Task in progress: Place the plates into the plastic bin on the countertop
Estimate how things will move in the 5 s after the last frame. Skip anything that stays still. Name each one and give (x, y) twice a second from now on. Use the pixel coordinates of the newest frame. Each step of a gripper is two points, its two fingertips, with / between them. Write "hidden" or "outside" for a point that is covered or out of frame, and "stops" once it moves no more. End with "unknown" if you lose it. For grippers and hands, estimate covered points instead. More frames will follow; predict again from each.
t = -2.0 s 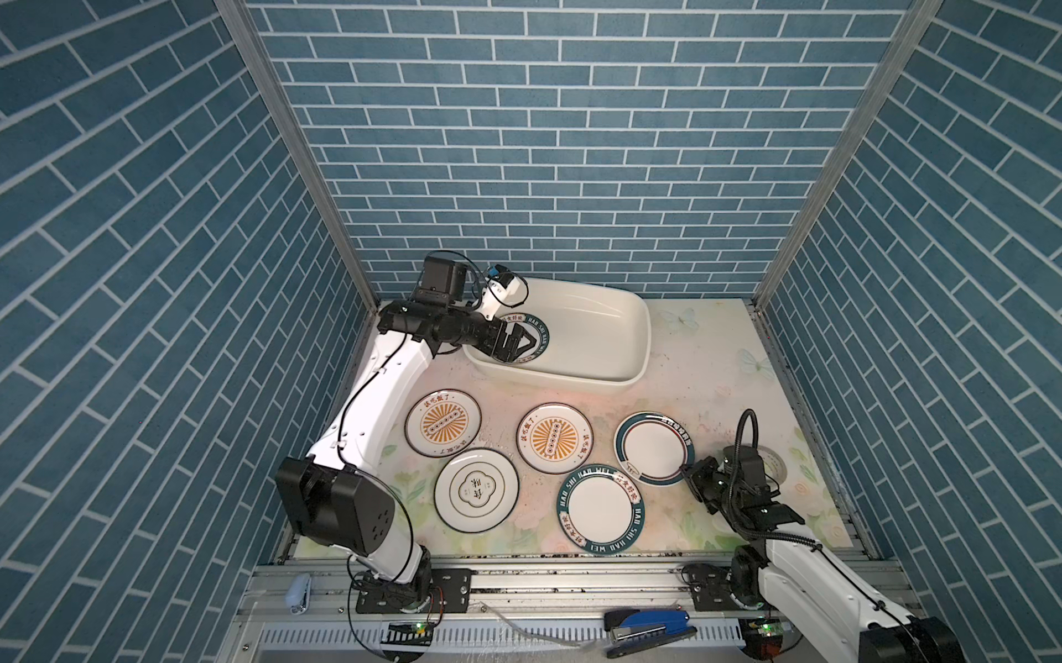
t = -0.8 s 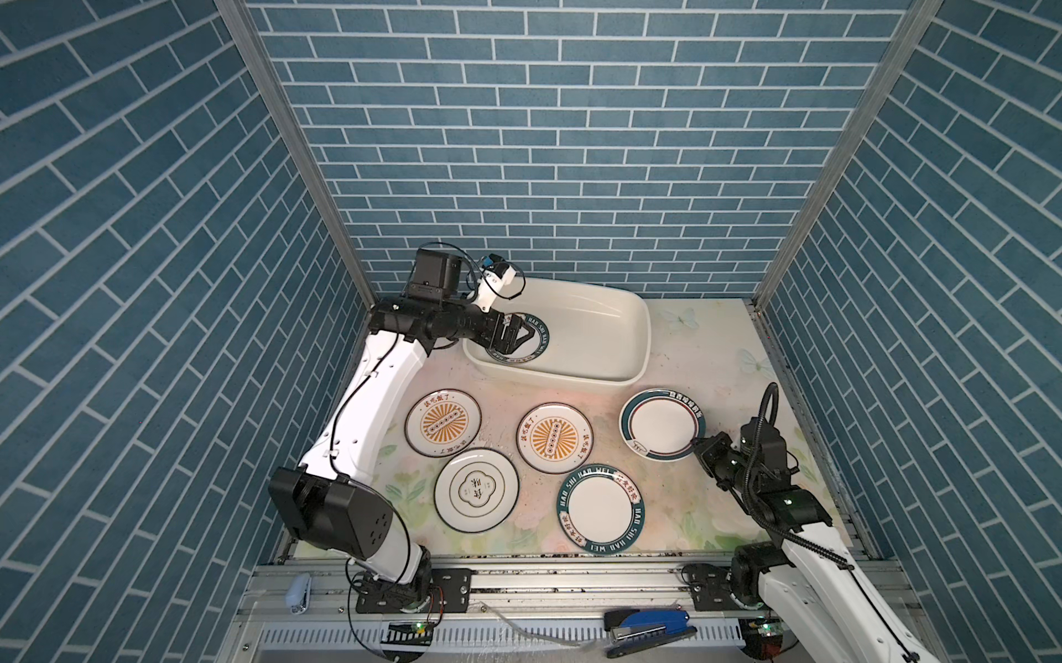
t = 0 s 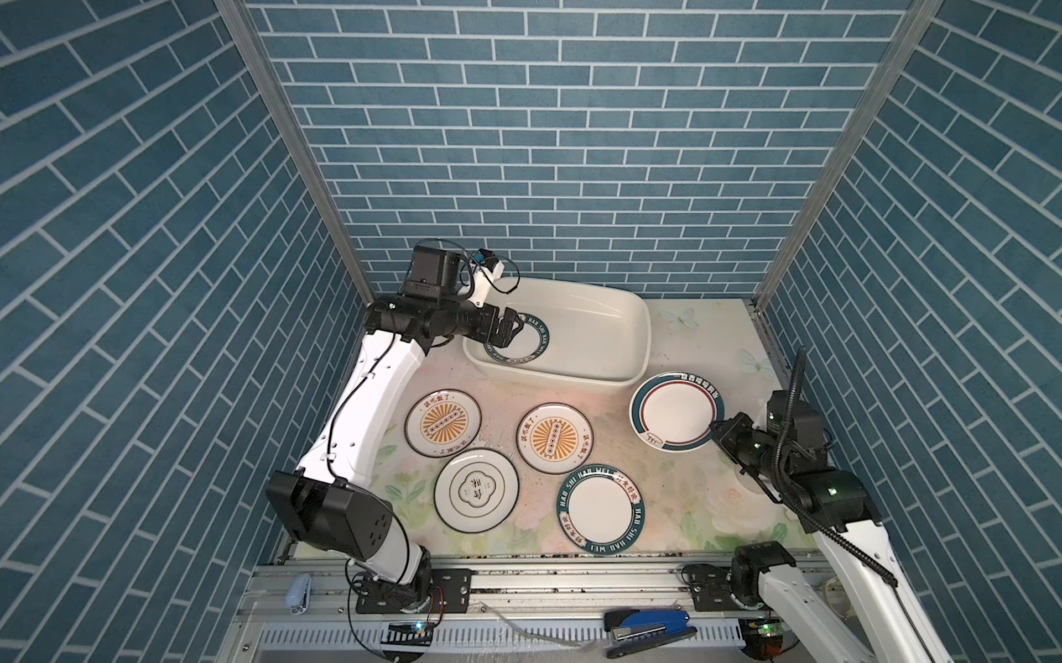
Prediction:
plate with green and red rim: (677, 411) (645, 354) (610, 308) (565, 309) (531, 324) (525, 321) (521, 331) stops
robot's right gripper: (712, 425)/(713, 426) (687, 358)/(689, 359) (640, 308)/(641, 308) (591, 298)/(592, 299) (556, 318)/(557, 319) (549, 319)/(550, 319) (546, 327)/(547, 328) stops

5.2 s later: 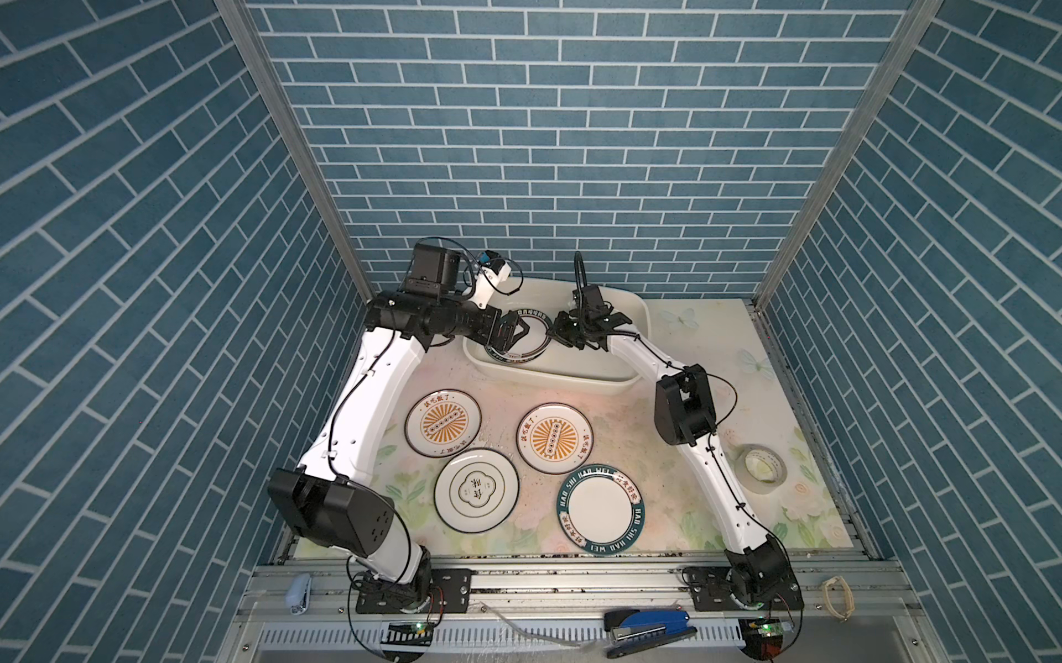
robot's left gripper: (491, 314)/(527, 330) (491, 313)/(527, 329) (491, 312)/(527, 328) (491, 312)/(527, 328) (491, 312)/(527, 328) (491, 312)/(527, 328) (491, 312)/(527, 328) (491, 312)/(527, 328) (489, 309)/(526, 326) (493, 312)/(528, 332) (507, 338)/(536, 357)
robot's right gripper: (544, 332)/(548, 334) (546, 338)/(552, 341) (549, 336)/(553, 338) (549, 331)/(550, 331) (549, 331)/(554, 333) (551, 336)/(554, 337) (547, 334)/(549, 335) (544, 337)/(545, 337) (562, 312)/(571, 315) (627, 379)/(639, 382) (650, 474)/(661, 482)

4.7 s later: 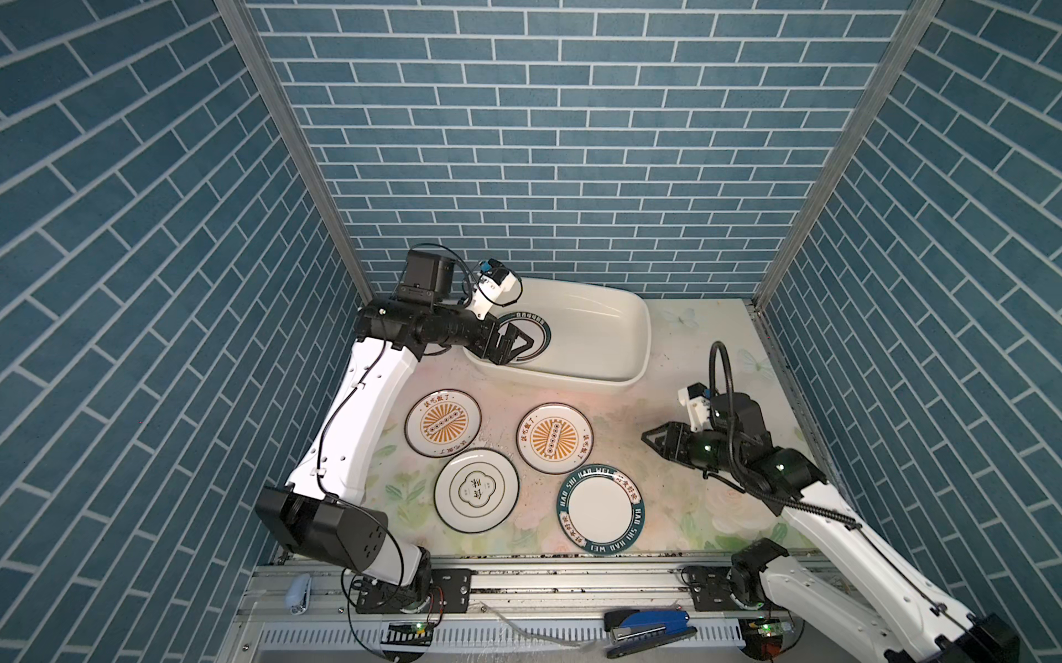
plate with lettered green rim: (601, 509) (601, 509) (601, 509) (601, 509) (601, 509) (602, 509) (602, 509) (601, 506) (605, 506) (606, 491) (603, 433)
robot's left gripper: (499, 323)/(532, 343) (510, 339)/(538, 357) (516, 342)/(542, 360) (518, 341)/(543, 359) (519, 339)/(543, 357) (519, 340)/(544, 357) (519, 341)/(544, 358) (519, 340)/(544, 356) (519, 339)/(544, 356) (517, 338)/(543, 355) (484, 321)/(518, 336)
robot's right gripper: (643, 435)/(655, 440) (649, 485)/(659, 492) (640, 503)/(650, 511) (635, 507)/(642, 512) (635, 507)/(640, 510) (638, 507)/(641, 509) (635, 506)/(639, 509) (635, 503)/(636, 504) (641, 506)/(642, 506) (643, 492)/(643, 493) (636, 436)/(636, 437)

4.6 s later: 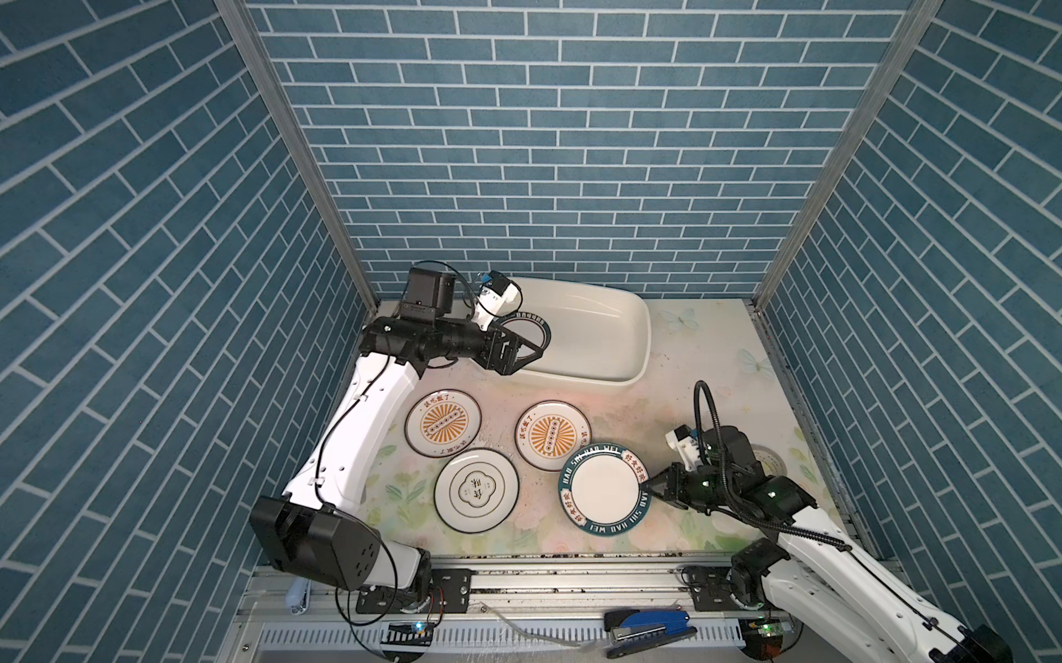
plate with lettered green rim: (606, 487) (603, 419) (600, 352) (602, 331) (597, 327) (590, 329) stops
robot's left gripper: (514, 336)/(541, 353) (470, 317)/(506, 330) (465, 318)/(501, 329) (472, 321)/(506, 330) stops
robot's right gripper: (642, 487)/(643, 487) (634, 418)/(635, 419) (633, 348)/(633, 348) (631, 336)/(632, 337) (618, 328)/(619, 328) (615, 334)/(616, 334) stops

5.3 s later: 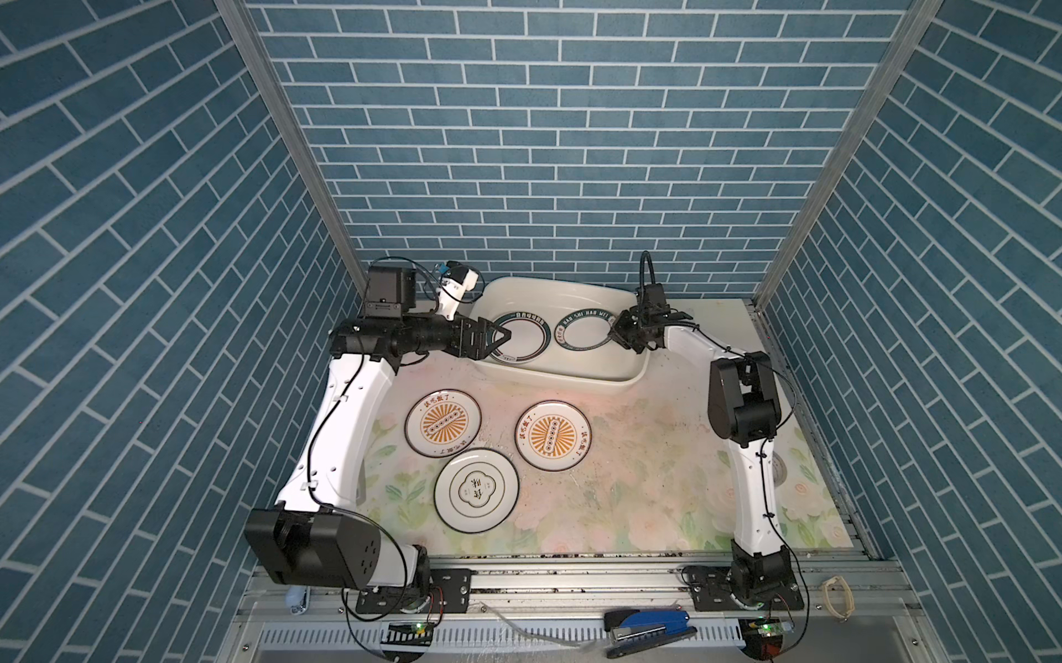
robot's left gripper: (478, 325)/(509, 334) (479, 326)/(510, 335) (480, 326)/(510, 335) (481, 328)/(511, 337) (481, 327)/(511, 335) (473, 326)/(506, 336) (473, 333)/(506, 336) (473, 362)/(506, 362) (477, 370)/(508, 369) stops
robot's right gripper: (610, 333)/(613, 336) (609, 333)/(614, 337) (610, 335)/(615, 340) (612, 339)/(617, 343) (617, 319)/(622, 324) (617, 345)/(624, 349) (601, 452)/(609, 455) (590, 453)/(599, 457) (583, 450)/(591, 455) (583, 444)/(588, 447) (583, 442)/(586, 445)

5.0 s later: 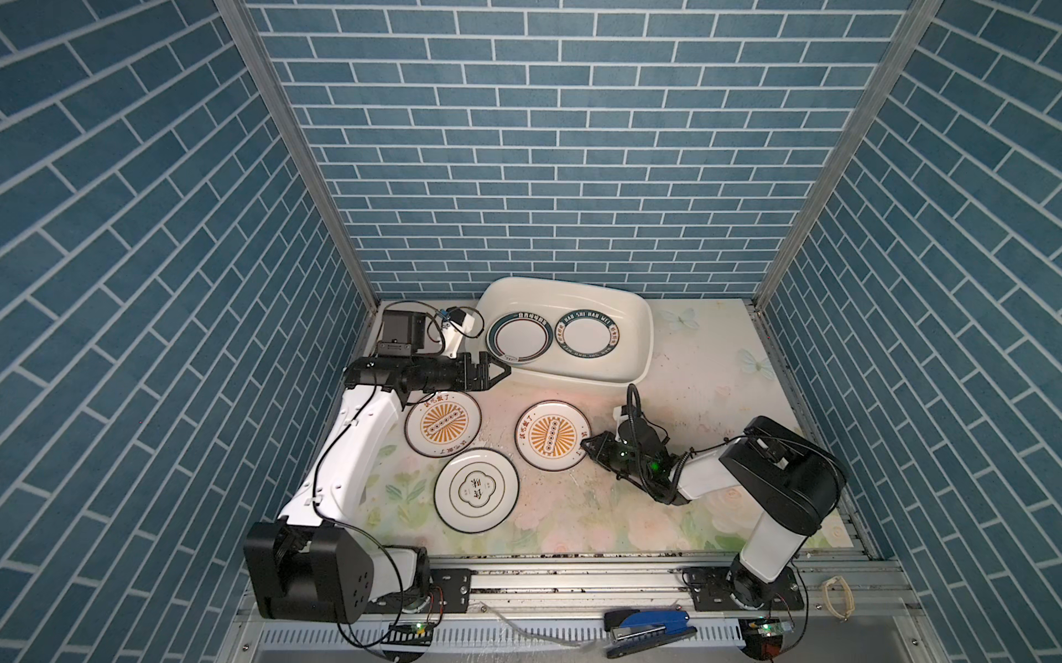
plate with orange sunburst: (553, 436) (554, 436) (560, 444) (561, 435) (562, 421) (563, 408) (578, 354) (587, 326) stops
robot's left gripper: (479, 372)/(509, 370) (479, 372)/(510, 370) (479, 367)/(509, 367) (478, 364)/(509, 366) (475, 363)/(507, 368) (471, 356)/(504, 364) stops
robot's right gripper: (583, 442)/(586, 445) (586, 443)/(586, 444) (591, 450)/(592, 450) (594, 456)/(595, 457) (596, 449)/(596, 450) (601, 404)/(601, 404) (613, 347)/(613, 348) (615, 325)/(616, 326) stops

